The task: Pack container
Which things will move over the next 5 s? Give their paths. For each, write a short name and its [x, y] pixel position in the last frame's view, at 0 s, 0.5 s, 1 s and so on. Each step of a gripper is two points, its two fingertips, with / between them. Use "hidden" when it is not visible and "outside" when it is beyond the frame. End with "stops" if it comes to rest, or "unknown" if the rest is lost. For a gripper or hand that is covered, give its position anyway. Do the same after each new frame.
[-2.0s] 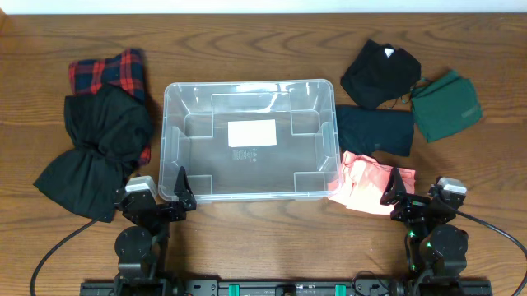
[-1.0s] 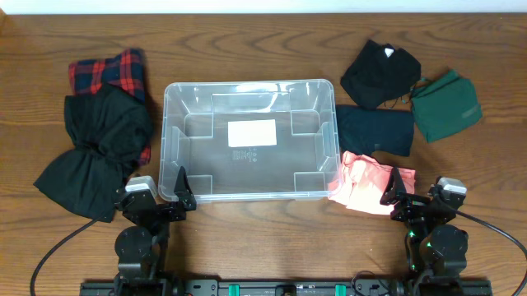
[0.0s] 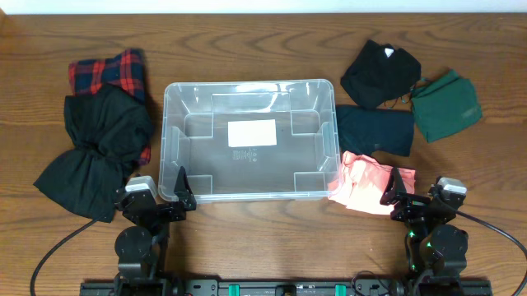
robot's left gripper: [140, 173]/[182, 168] [142, 176]/[181, 168] [102, 136]/[146, 121] [83, 143]/[124, 121] [81, 141]/[120, 116] [83, 168]/[117, 140] [60, 229]/[78, 186] [80, 234]/[80, 197] [85, 242]/[81, 206] [75, 234]/[72, 199] [71, 208]/[70, 175]

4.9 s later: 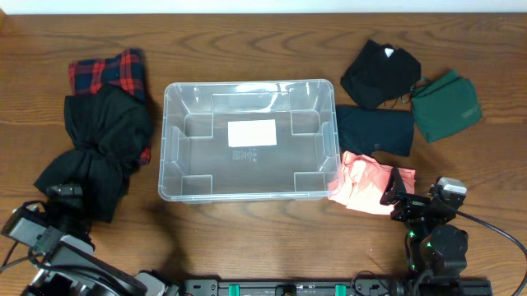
large black bundled garment: [97, 151] [99, 148] [96, 136] [74, 138] [55, 118] [91, 108] [164, 109] [236, 110] [249, 130] [256, 143] [257, 146]
robot's left gripper: [71, 212]/[69, 179] [75, 195]/[75, 183] [57, 167]/[57, 166] [31, 146]/[31, 145] [8, 134]/[8, 134] outside [82, 76]/[81, 76] [206, 88]/[206, 87] [228, 115]/[228, 115] [232, 102]/[232, 101] [216, 161]/[217, 160]

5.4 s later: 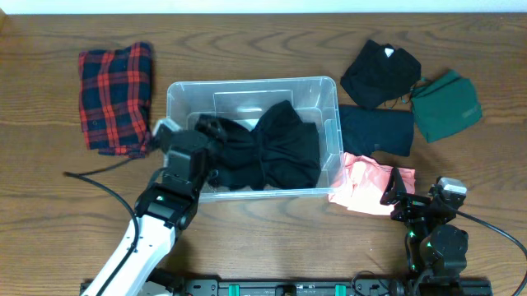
robot's left gripper: [201, 135]/[215, 113] [126, 80]/[140, 65] [110, 145]/[140, 124] [130, 162]/[154, 136] [150, 141]/[180, 117] [180, 115]/[214, 110] [215, 146]/[231, 146] [214, 137]/[225, 135] [11, 89]/[50, 64] [32, 128]/[49, 103] [78, 115]/[93, 97]

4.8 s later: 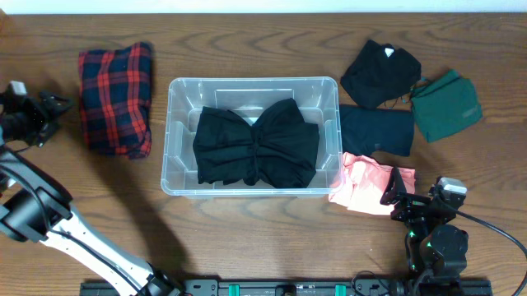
red plaid shirt: [116, 101] [113, 92] [108, 79] [103, 66] [183, 74] [229, 114] [224, 135] [224, 135] [222, 136] [219, 134] [217, 130]
robot's left gripper: [58, 121]/[73, 101] [98, 105]/[112, 90] [111, 101]/[112, 100] [81, 65]/[83, 64] [189, 41]/[191, 41] [214, 136]/[216, 135] [205, 151]/[211, 148] [190, 87]/[215, 78] [212, 121]/[235, 116] [213, 127]/[232, 124] [114, 62]/[153, 47]

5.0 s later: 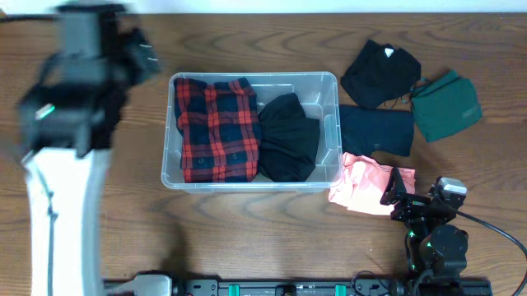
green folded garment: [445, 106] [445, 106] [445, 106] [445, 106] [445, 106] [445, 106] [442, 104] [435, 98] [427, 92] [386, 71] [335, 45]
robot's left gripper: [92, 65]/[137, 44] outside/[38, 60] stops
robot's right gripper: [396, 168]/[437, 177] [396, 168]/[437, 177] [396, 168]/[437, 177] [391, 158]/[428, 161] [406, 99]/[451, 112] [445, 72]/[479, 98] [478, 112]/[493, 145] [447, 95]/[458, 121] [433, 109]/[434, 112] [453, 55]/[453, 56] [352, 39]/[352, 39]

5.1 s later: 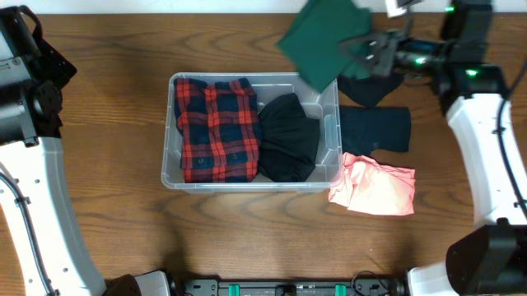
green folded garment: [325, 39] [284, 108] [296, 112] stops
small black garment with white tag: [373, 71] [373, 71] [373, 71] [373, 71] [373, 71] [370, 70] [368, 67] [334, 50] [306, 83] [300, 122] [303, 133]
robot's right gripper: [331, 51]/[332, 51] [297, 112]/[297, 112] [297, 110]/[306, 106] [348, 37]/[388, 33] [406, 53]/[435, 72] [373, 68]/[384, 82] [377, 74]/[377, 74] [367, 13]/[367, 13] [319, 85]/[319, 85] [306, 128]/[307, 128] [310, 139]/[318, 138]

